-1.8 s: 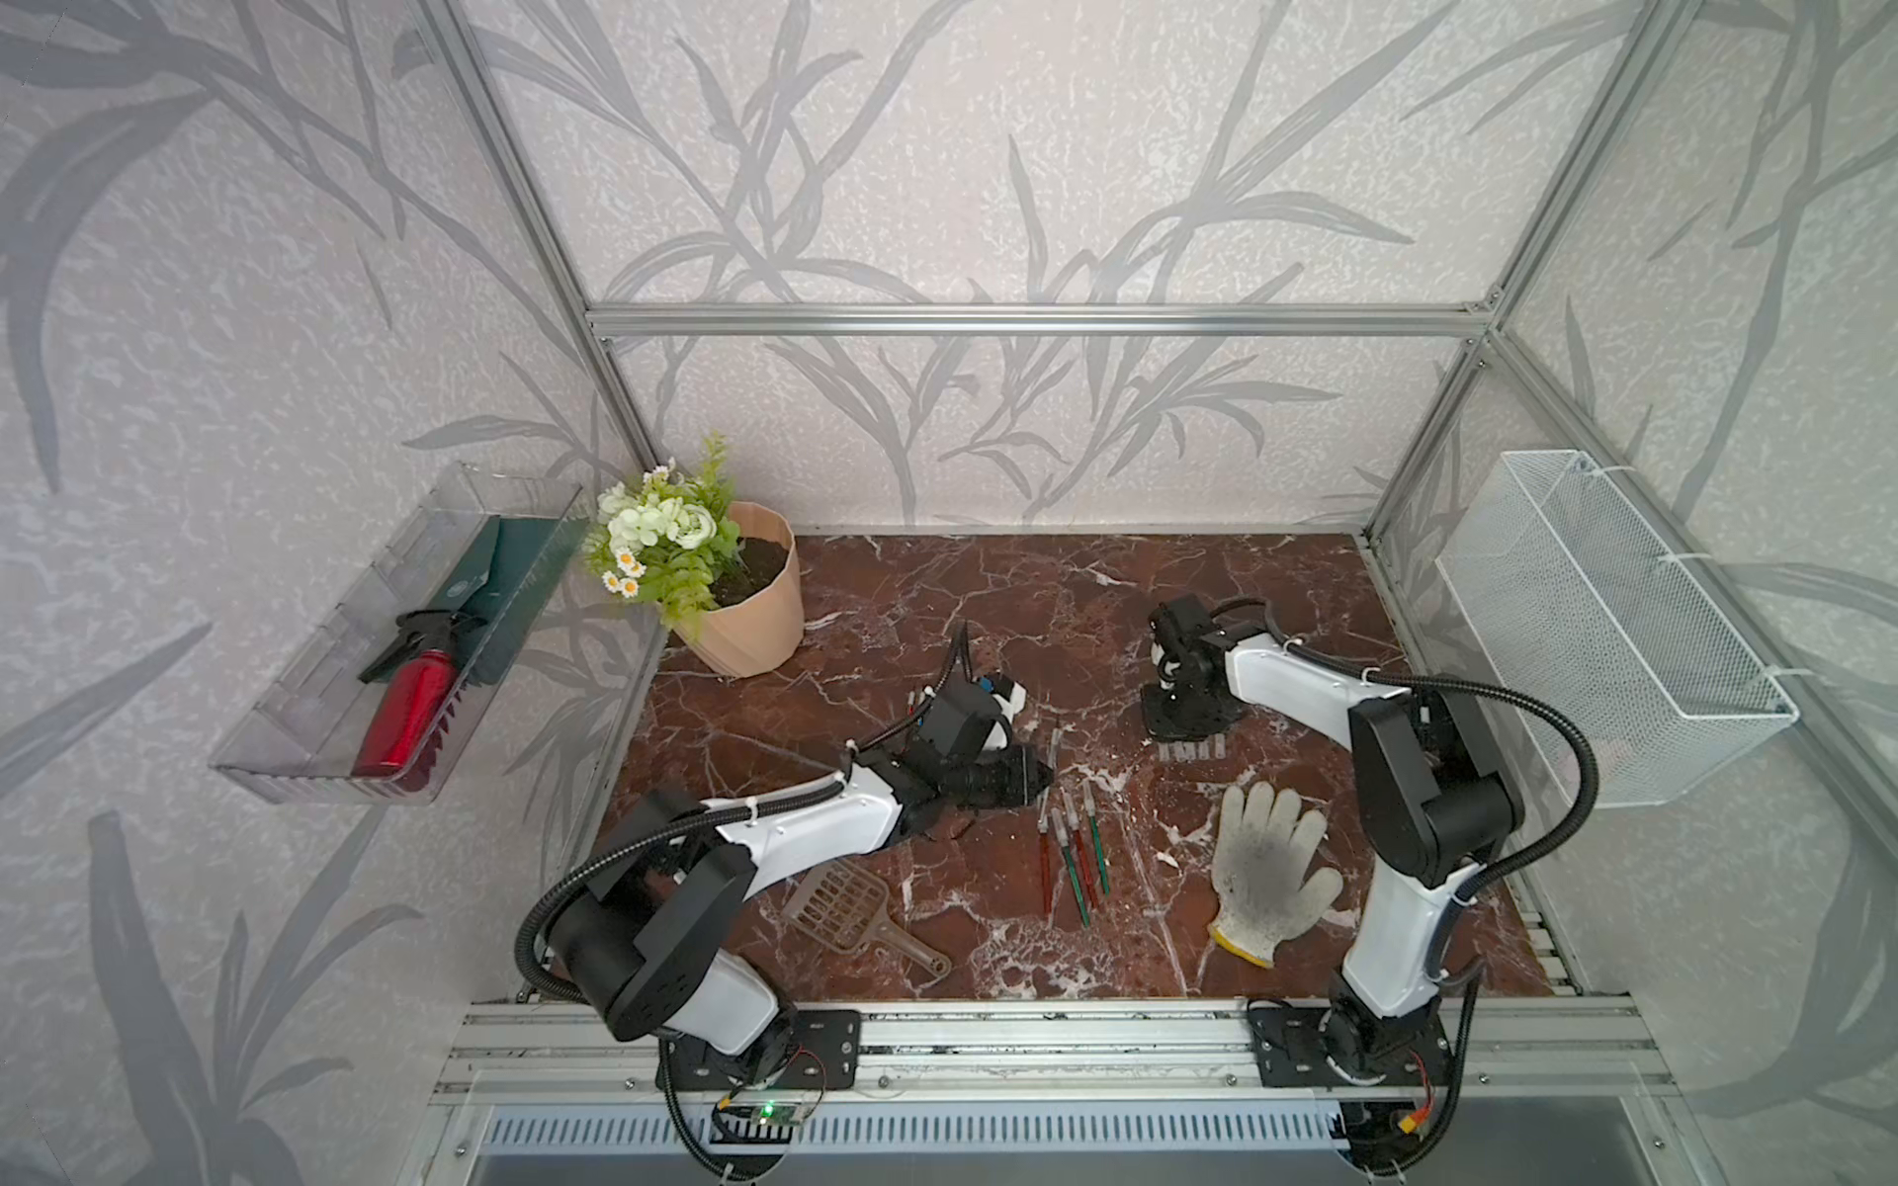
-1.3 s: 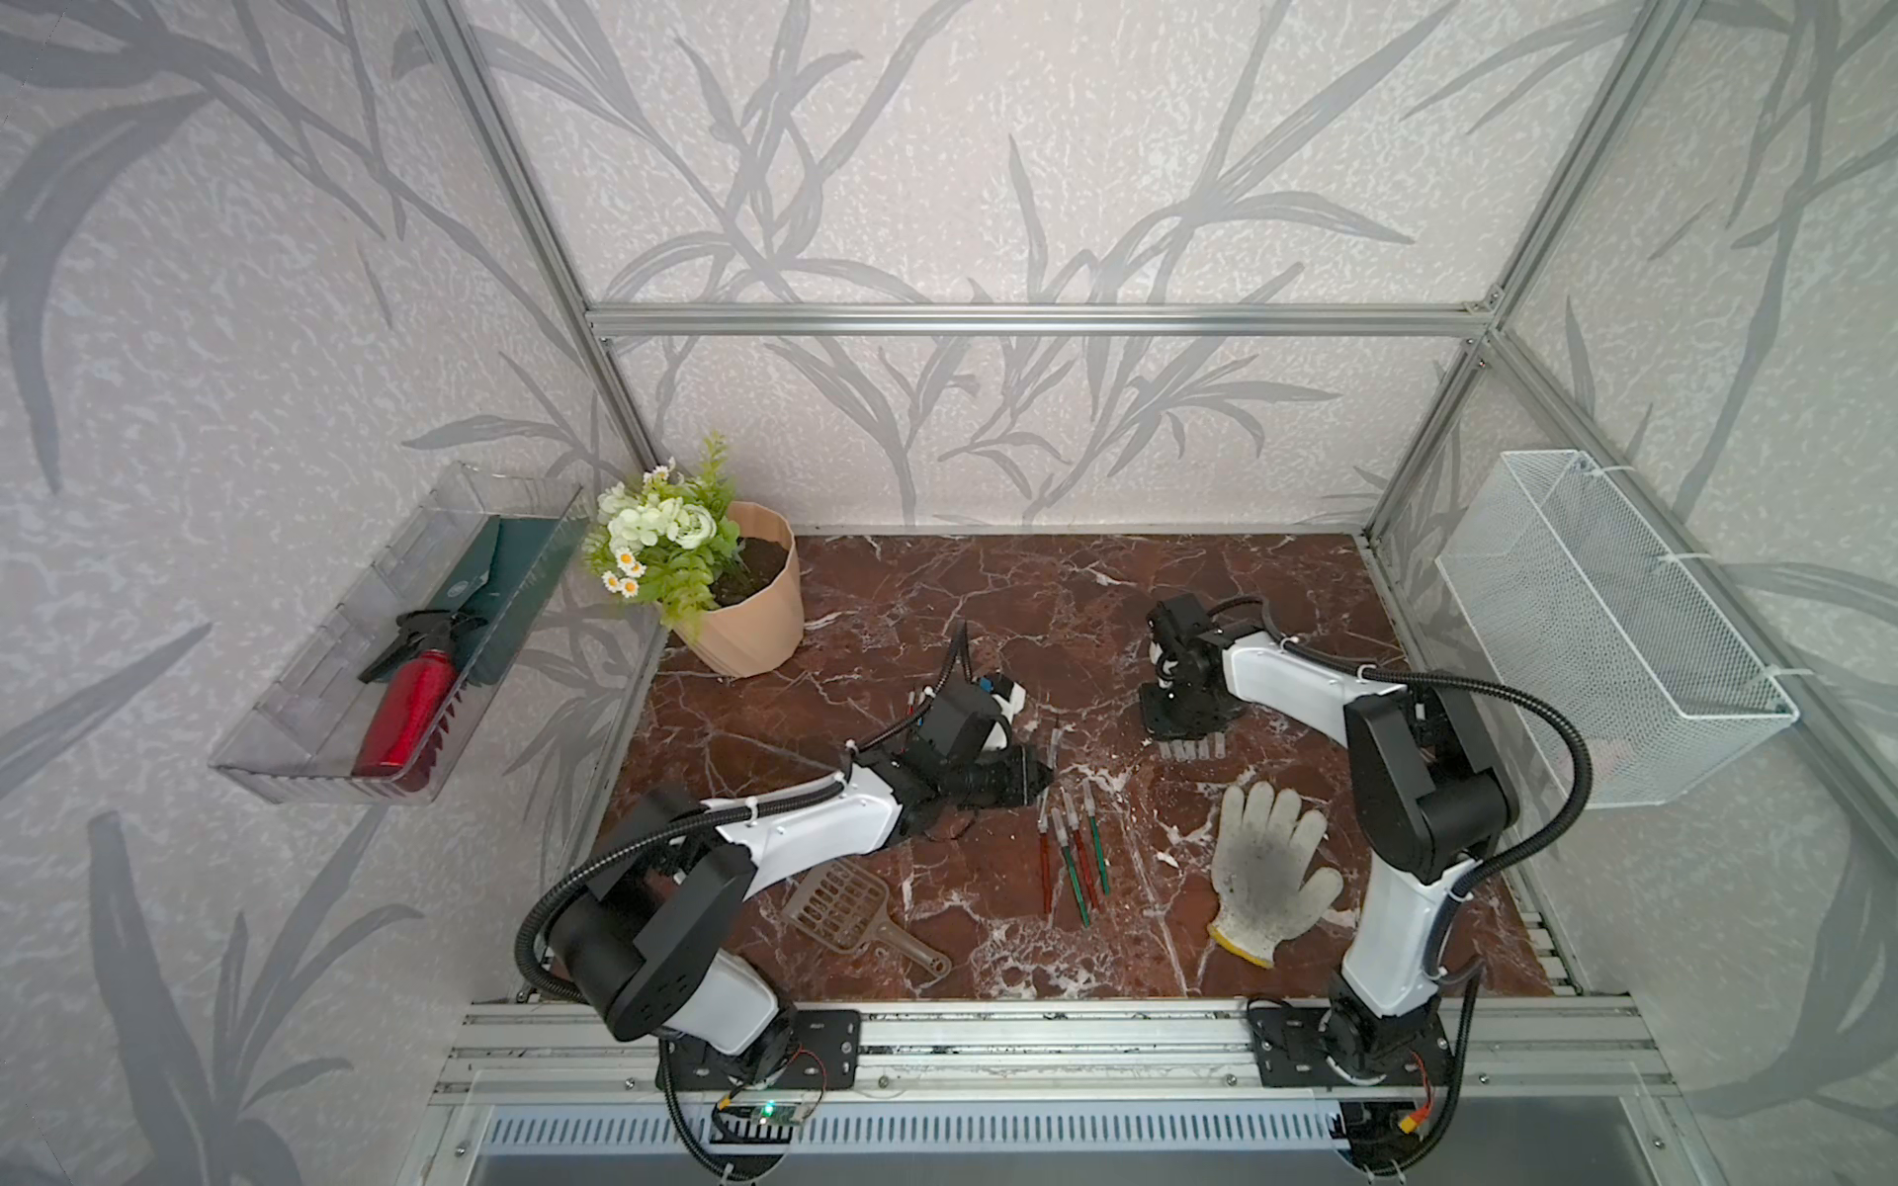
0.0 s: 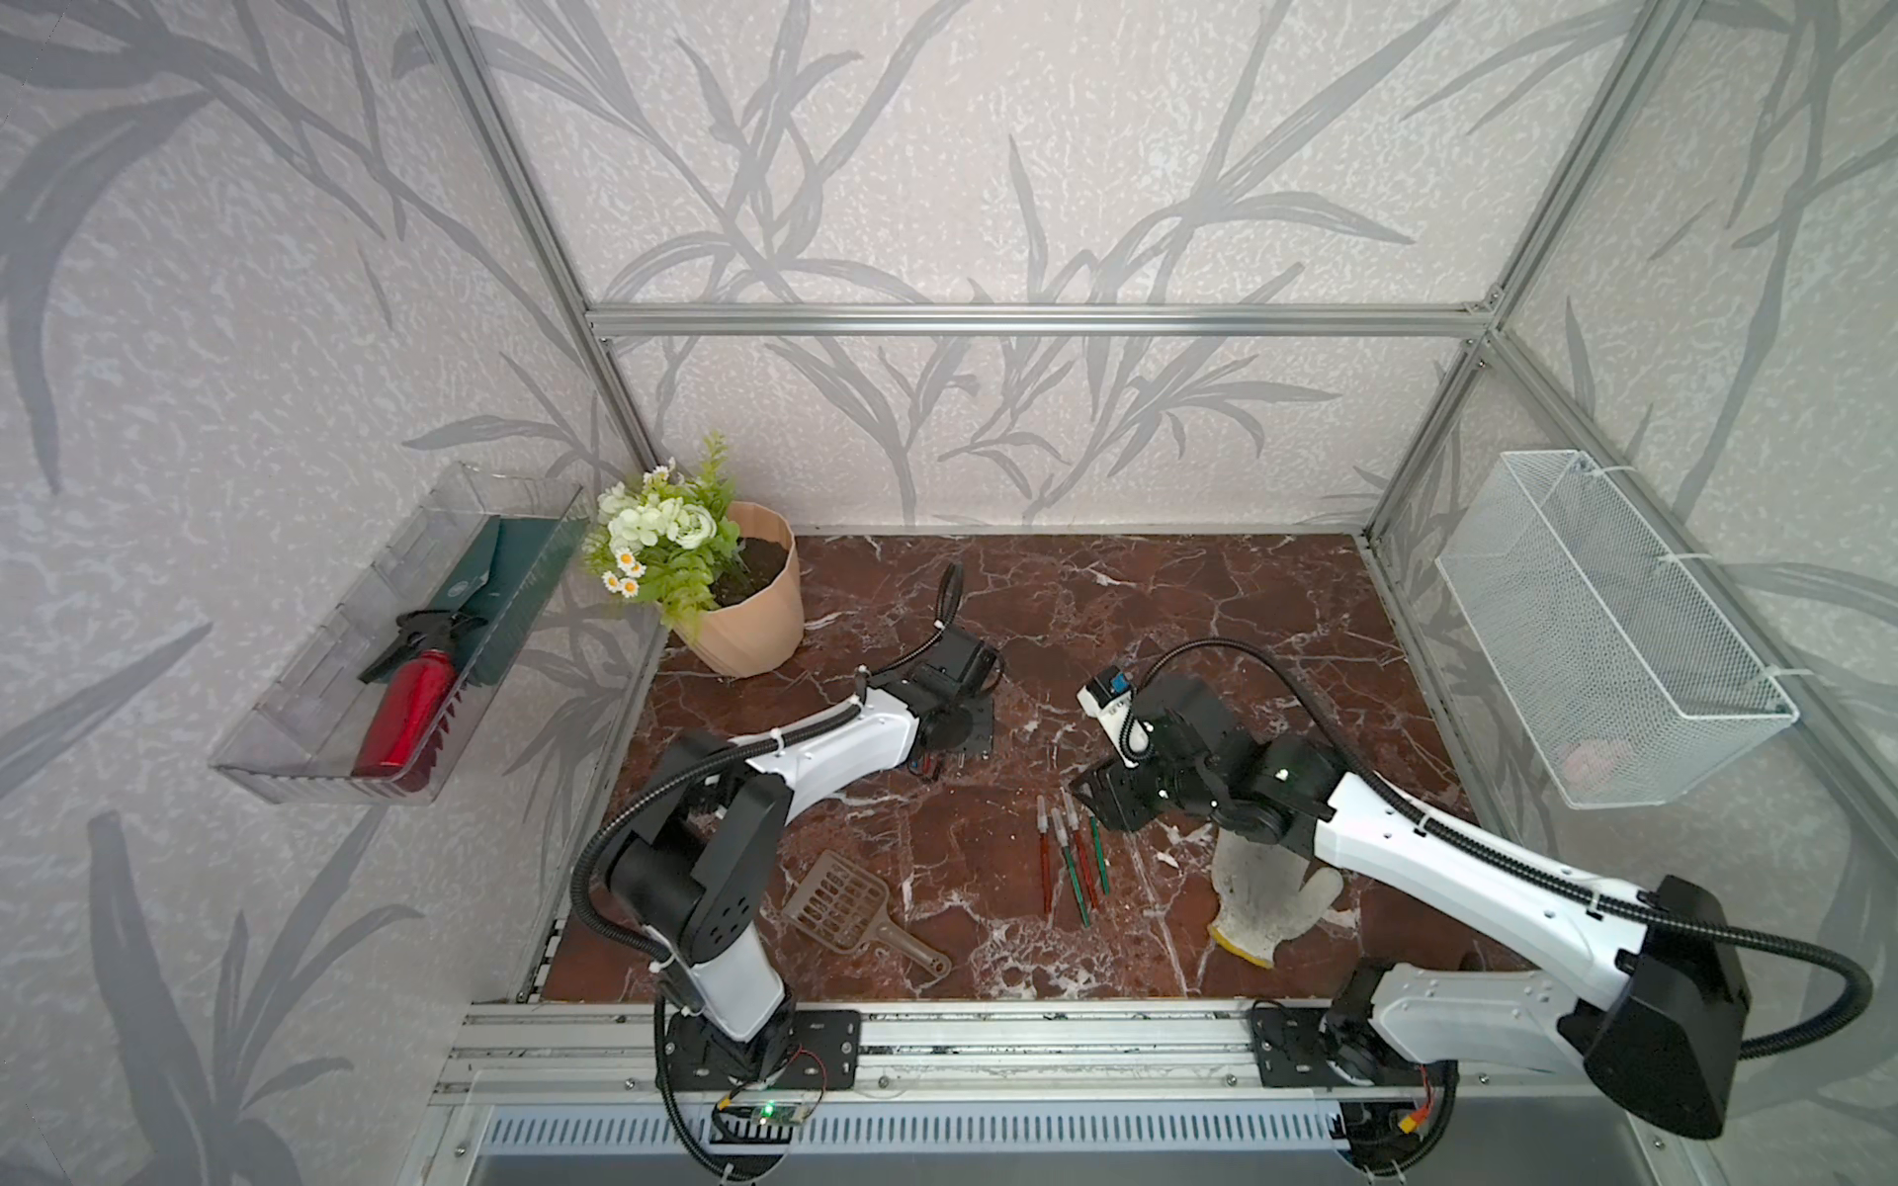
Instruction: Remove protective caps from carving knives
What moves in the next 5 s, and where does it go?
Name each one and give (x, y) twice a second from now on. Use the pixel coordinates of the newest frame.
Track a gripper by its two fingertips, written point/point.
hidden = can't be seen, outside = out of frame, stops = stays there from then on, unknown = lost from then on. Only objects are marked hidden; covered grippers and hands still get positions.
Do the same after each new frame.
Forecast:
left gripper: (955, 738)/(964, 741) (946, 741)/(955, 741) (946, 741)/(955, 741) (946, 741)/(955, 741) (944, 741)/(957, 741) (943, 741)/(960, 741) (946, 742)/(964, 743) (952, 744)/(970, 747) (988, 762)/(1005, 768) (1014, 825)/(1032, 830) (1034, 864)/(1052, 866)
right gripper: (1071, 786)/(1079, 801) (1050, 795)/(1059, 809) (1047, 795)/(1056, 809) (1047, 795)/(1056, 809) (1047, 795)/(1056, 809) (1047, 795)/(1056, 809) (1048, 795)/(1057, 809) (1050, 795)/(1059, 809) (1065, 801)/(1074, 815) (1109, 834)/(1118, 849) (1129, 849)/(1138, 864)

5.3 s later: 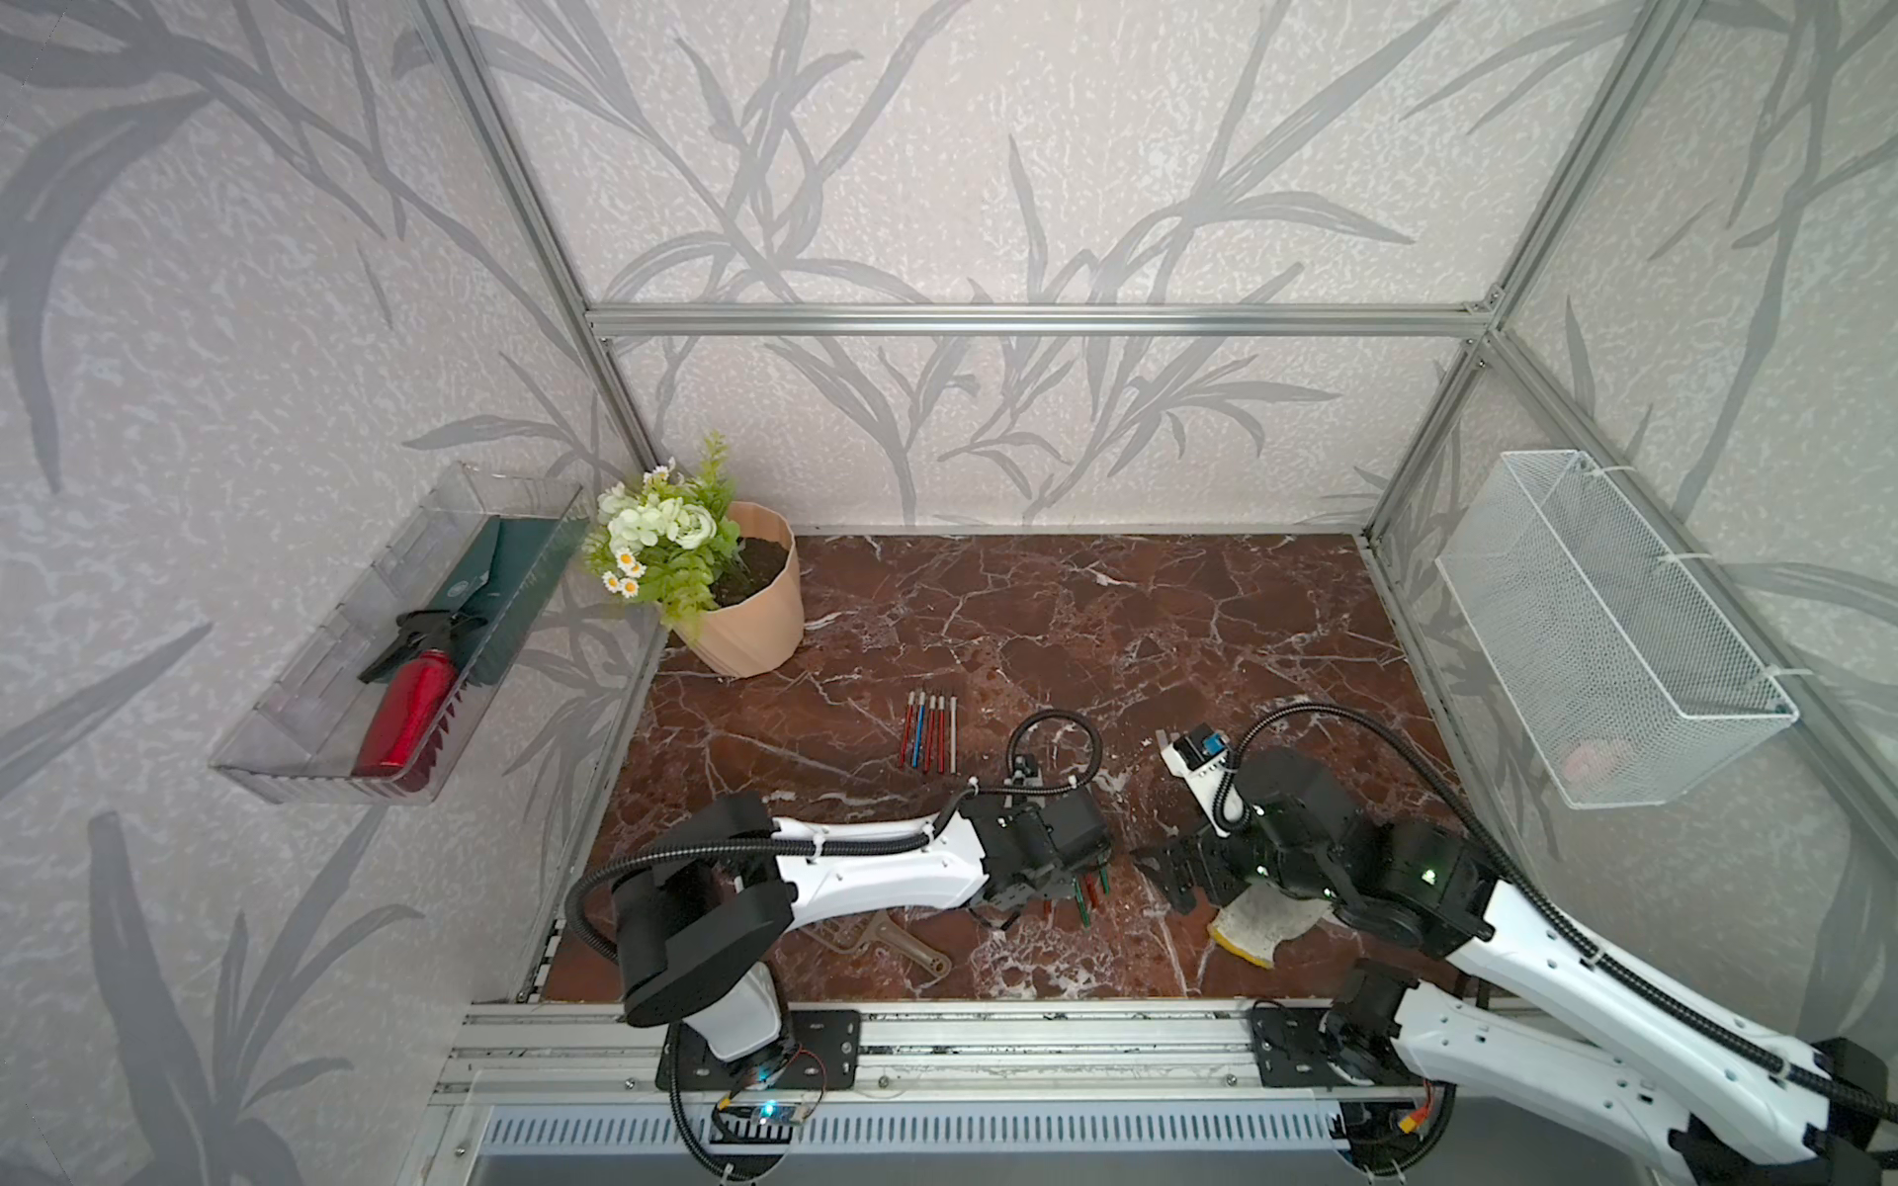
red carving knife: (1044, 860) (1044, 860) (1044, 860) (1044, 860) hidden (1059, 818) (1069, 809) (1075, 805) stops
left gripper: (1038, 875)/(1056, 875) (1038, 877)/(1056, 877) (1040, 878)/(1052, 878) (1041, 878)/(1050, 878) (1046, 859)/(1055, 859) (1052, 842)/(1061, 844) (1064, 828)/(1069, 835) (1072, 818)/(1075, 827) (1077, 804)/(1080, 812) stops
right gripper: (1133, 851)/(1142, 866) (1133, 853)/(1142, 868) (1133, 854)/(1142, 869) (1133, 858)/(1142, 873) (1126, 839)/(1132, 853) (1131, 798)/(1137, 812) (1106, 760)/(1112, 774) (1095, 736)/(1101, 751) (1096, 726)/(1102, 741) stops

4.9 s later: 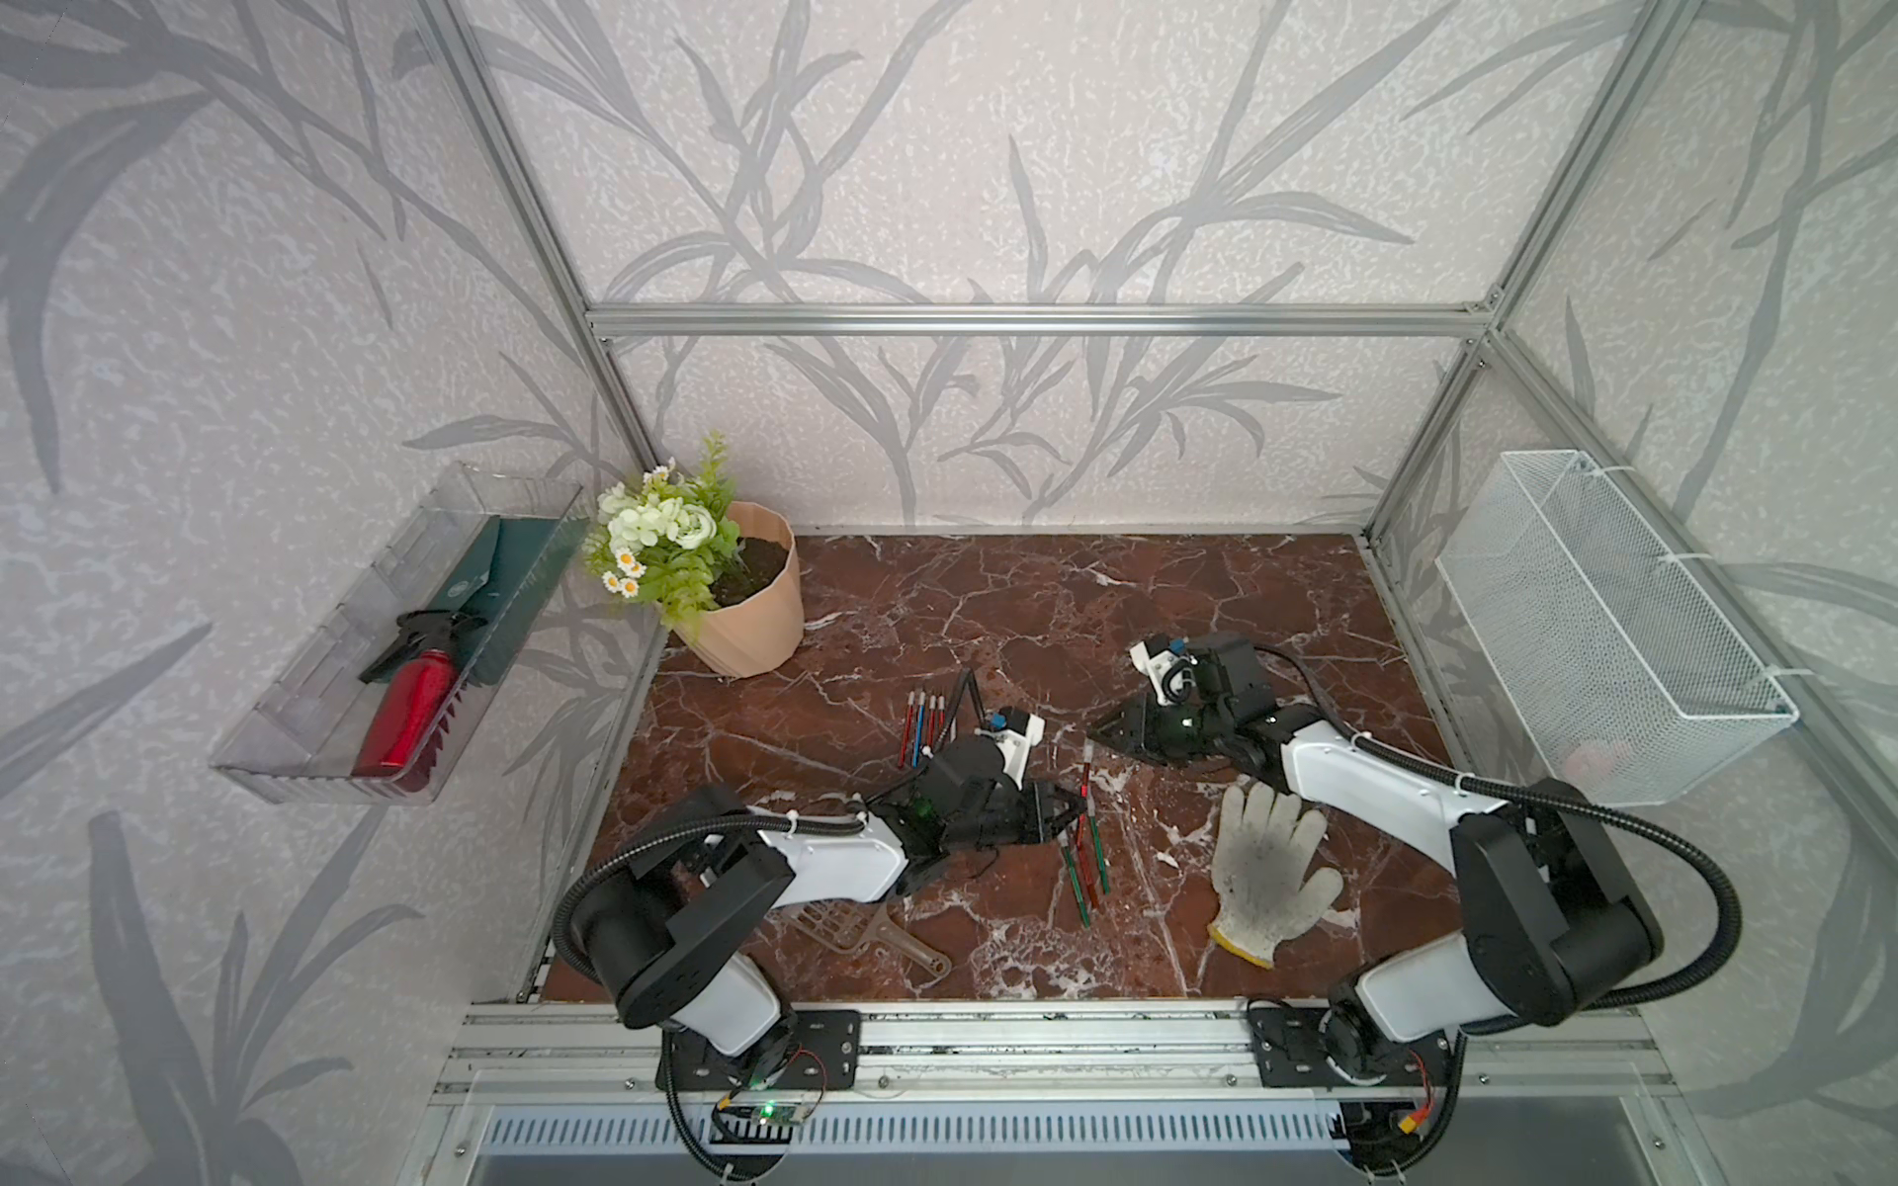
red carving knife: (1082, 798) (1082, 796) (1082, 795) (1082, 791) (1083, 788) (1085, 795) (1071, 798) (1026, 765) (1011, 764) (996, 763) (991, 762)
translucent protective cap: (1085, 741) (1085, 739) (1085, 738) (1085, 734) (1090, 714) (1100, 682) (1112, 691) (1154, 735) stops
left gripper: (1079, 804)/(1082, 812) (1079, 802)/(1082, 811) (1079, 801)/(1082, 809) (1079, 797)/(1082, 806) (1080, 794)/(1083, 803) (1082, 801)/(1085, 809) (1068, 804)/(1071, 812) (1026, 765)/(1029, 774) (1010, 767)/(1014, 776) (994, 770)/(999, 779) (988, 771)/(993, 780)
right gripper: (1085, 723)/(1091, 738) (1082, 723)/(1088, 736) (1079, 725)/(1085, 734) (1081, 722)/(1087, 728) (1088, 701)/(1093, 708) (1100, 667)/(1103, 676) (1109, 676)/(1115, 685) (1151, 723)/(1157, 732) stops

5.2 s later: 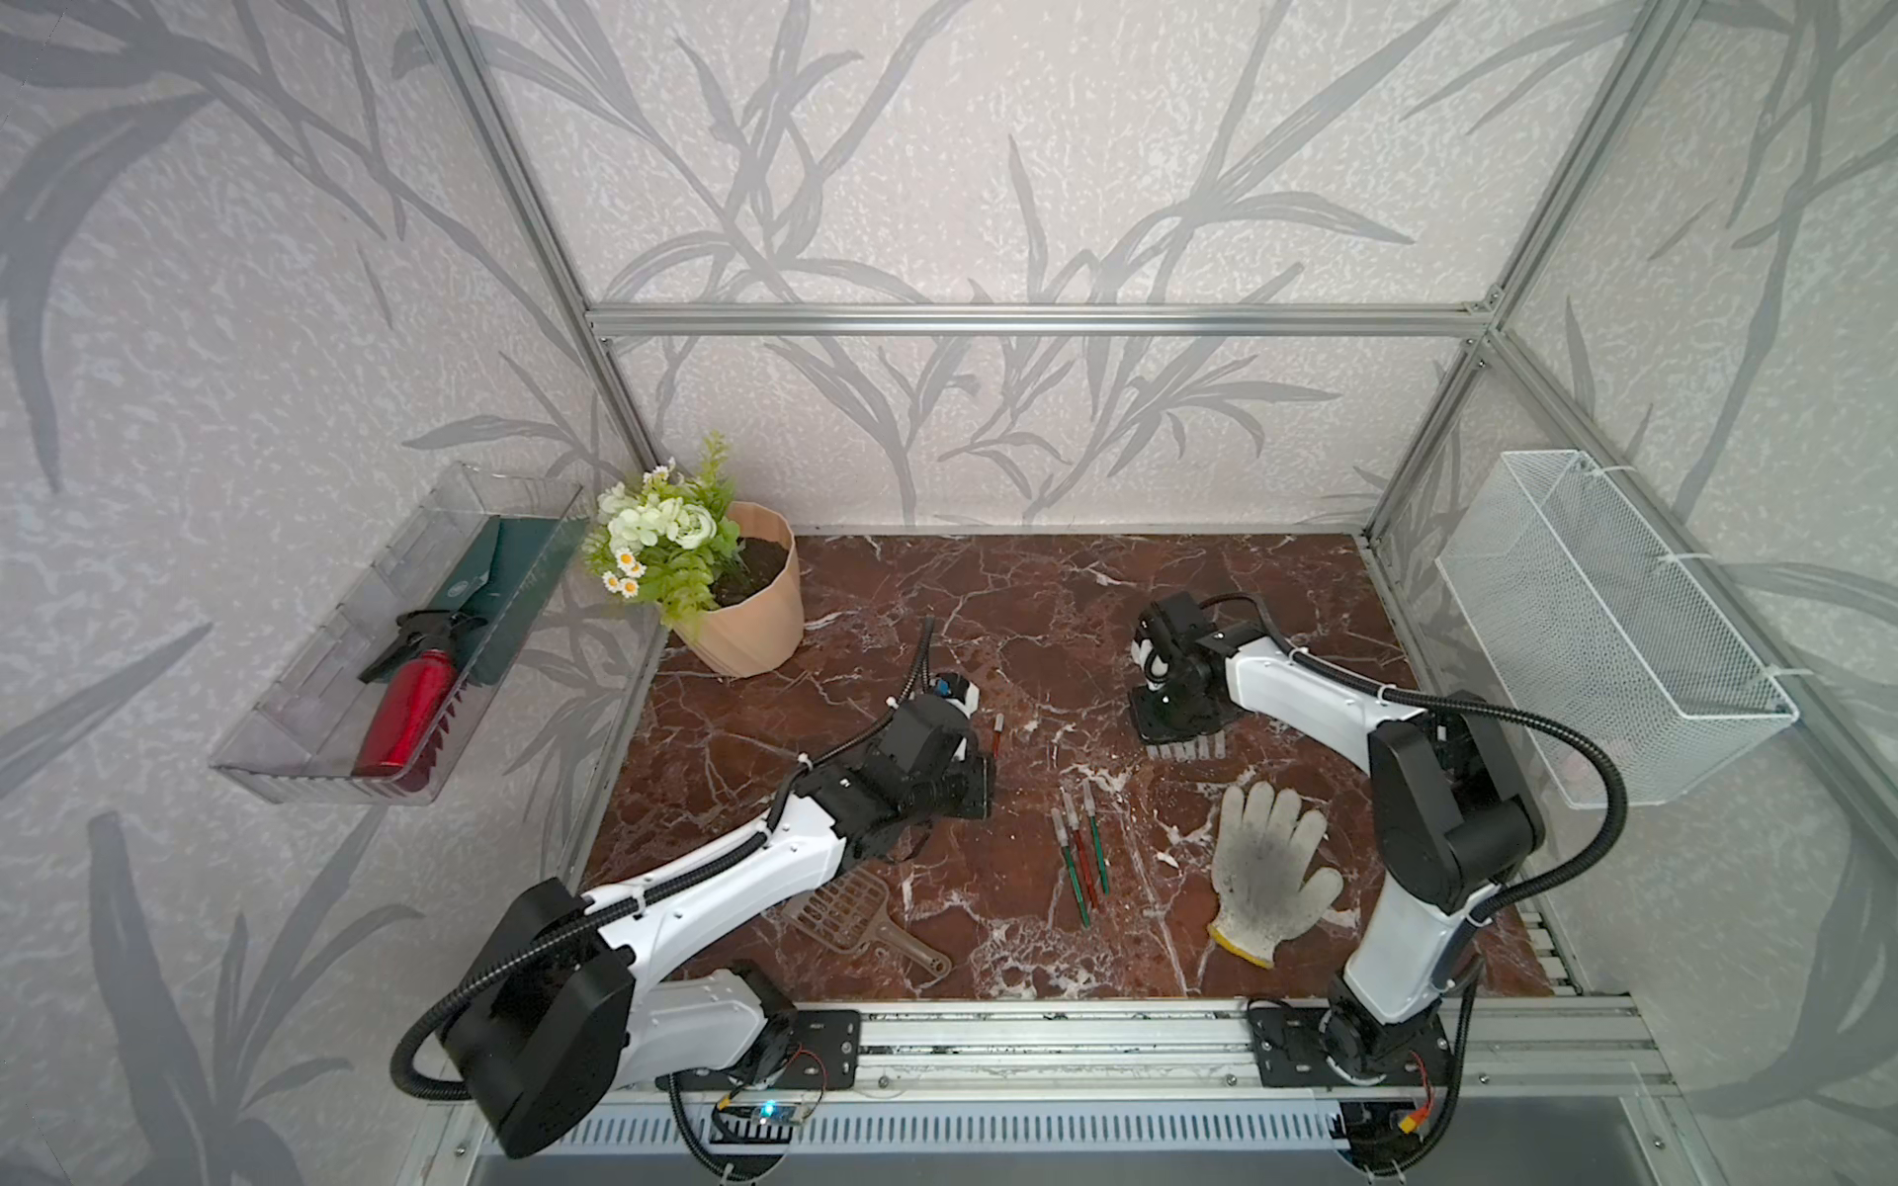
red carving knife: (991, 762) (991, 762) (991, 762) (991, 762) (991, 762) (991, 762) (989, 746) (988, 730) (982, 723) (967, 728) (952, 734)
left gripper: (988, 771)/(993, 780) (988, 771)/(993, 780) (988, 771)/(993, 780) (988, 771)/(993, 780) (988, 771)/(993, 780) (988, 771)/(993, 780) (985, 757)/(992, 765) (983, 744)/(991, 750) (976, 736)/(985, 741) (962, 739)/(971, 741) (949, 741)/(958, 741)
right gripper: (1139, 735)/(1148, 735) (1139, 741)/(1148, 741) (1139, 741)/(1148, 741) (1138, 741)/(1149, 741) (1136, 741)/(1151, 741) (1136, 741)/(1151, 741) (1140, 742)/(1152, 748) (1145, 744)/(1153, 755) (1144, 746)/(1150, 761) (1135, 752)/(1141, 767) (1126, 758)/(1132, 773)

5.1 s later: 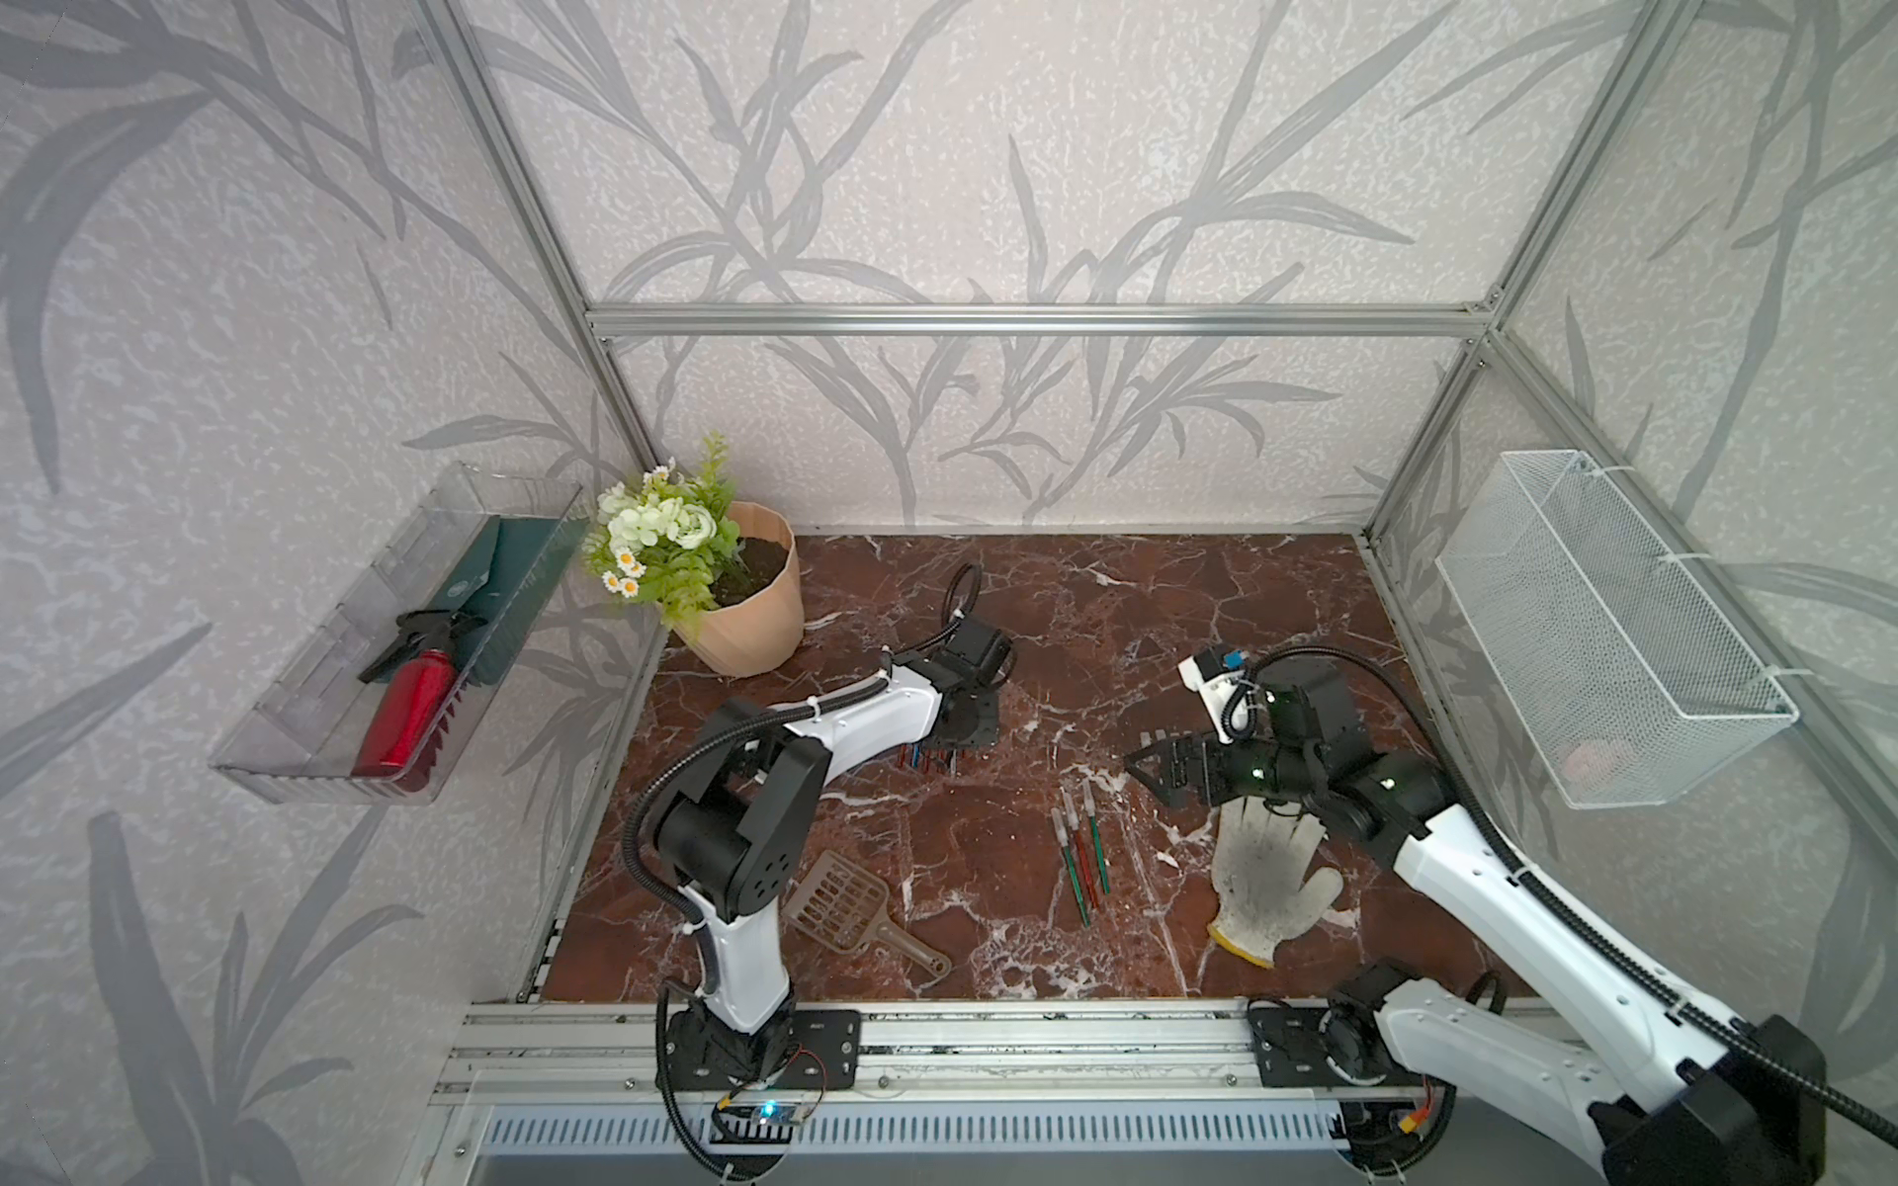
left gripper: (946, 741)/(955, 741) (943, 741)/(952, 741) (940, 741)/(950, 741) (940, 741)/(953, 741) (937, 741)/(955, 741) (951, 754)/(969, 755) (996, 803)/(1014, 806) (1049, 859)/(1067, 860) (1062, 874)/(1080, 872) stops
right gripper: (1124, 759)/(1130, 774) (1124, 759)/(1130, 774) (1124, 759)/(1130, 774) (1124, 759)/(1130, 774) (1124, 759)/(1130, 774) (1124, 761)/(1130, 776) (1133, 771)/(1139, 786) (1150, 790)/(1156, 805) (1157, 803)/(1163, 818) stops

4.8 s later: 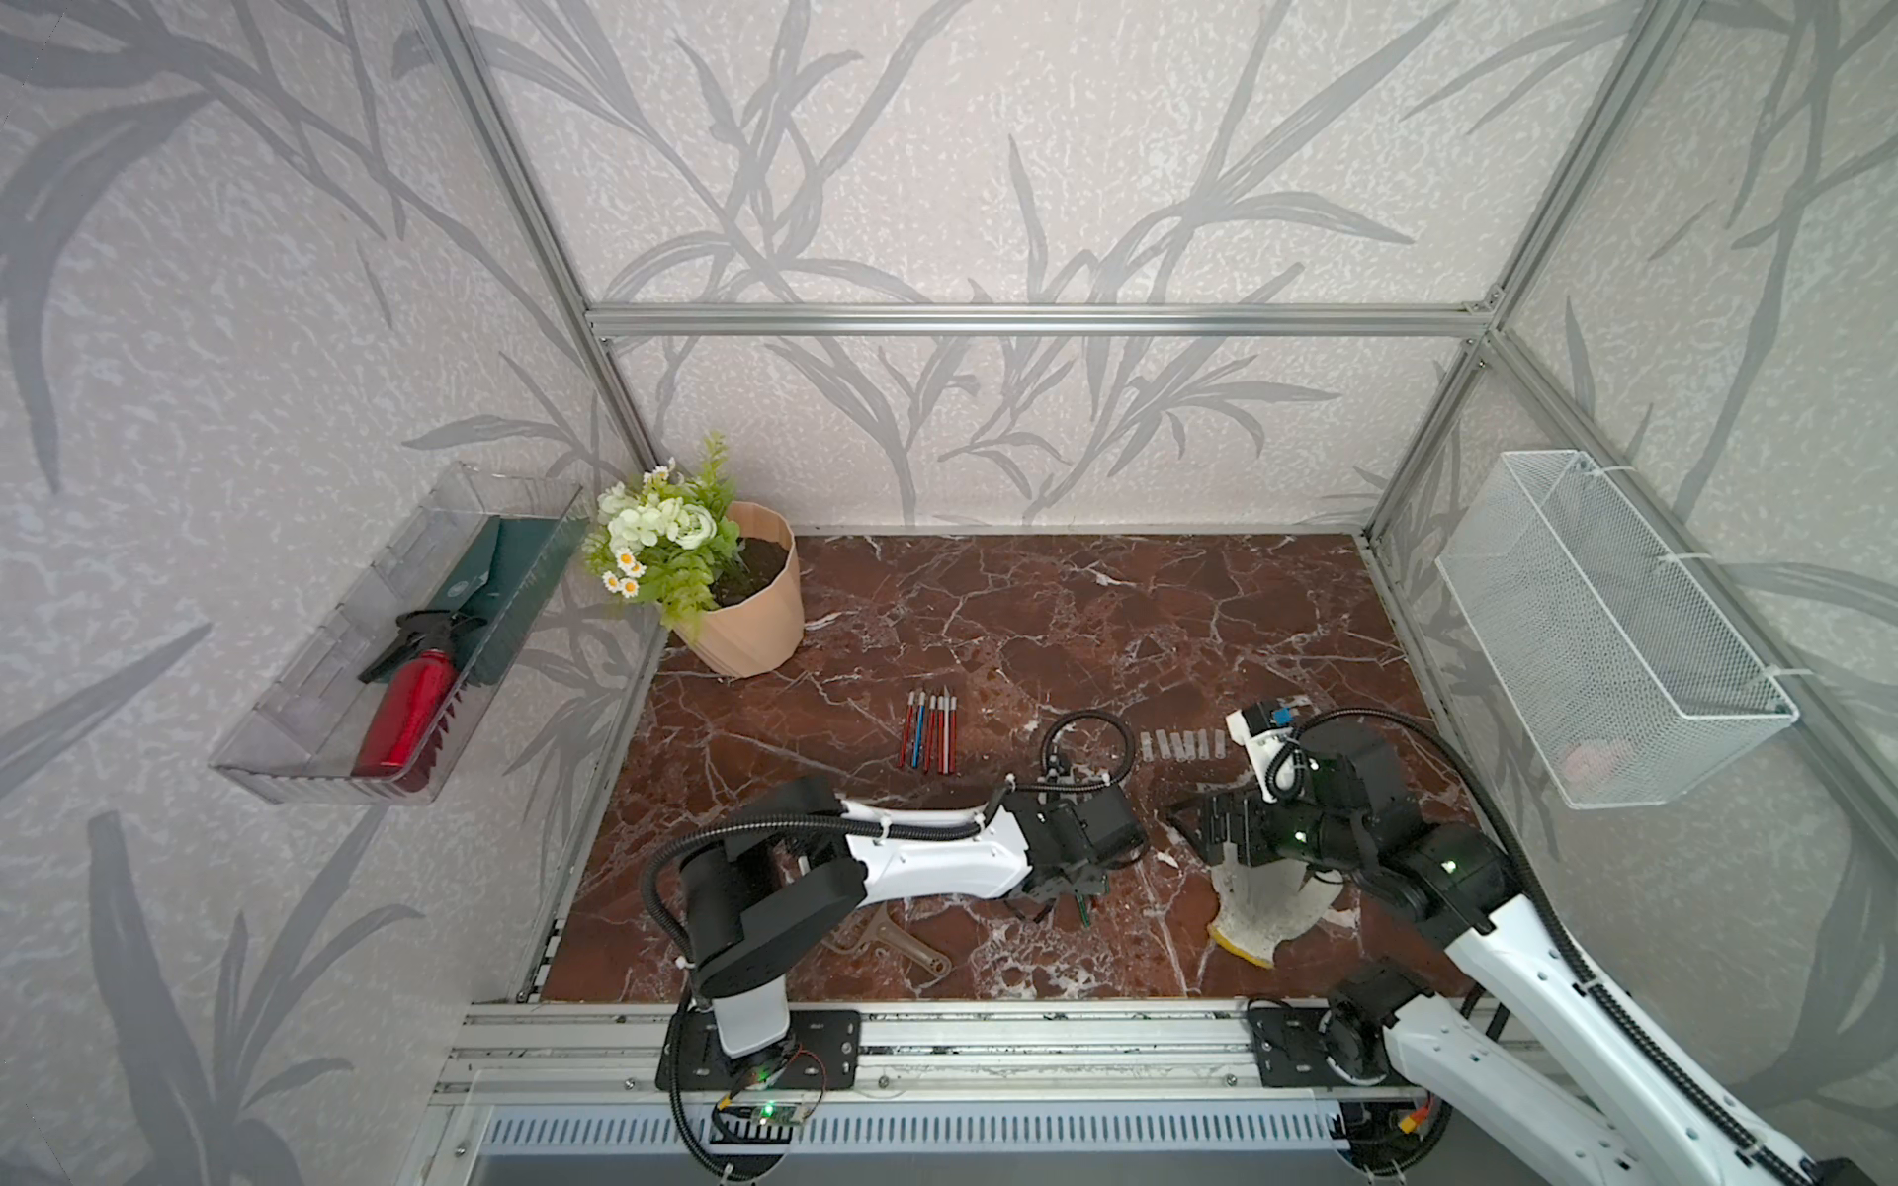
green carving knife: (1074, 872) (1074, 872) (1074, 869) (1074, 867) (1072, 858) (1068, 837) (1068, 824) stops
left gripper: (1068, 881)/(1085, 878) (1071, 881)/(1079, 878) (1071, 878)/(1079, 875) (1071, 876)/(1079, 873) (1068, 867)/(1077, 865) (1063, 849)/(1072, 848) (1059, 833)/(1068, 836) stops
right gripper: (1159, 809)/(1166, 824) (1159, 809)/(1166, 824) (1158, 807)/(1164, 822) (1157, 805)/(1163, 820) (1148, 799)/(1154, 814) (1128, 788)/(1134, 803) (1094, 768)/(1100, 783) (1077, 762)/(1082, 777) stops

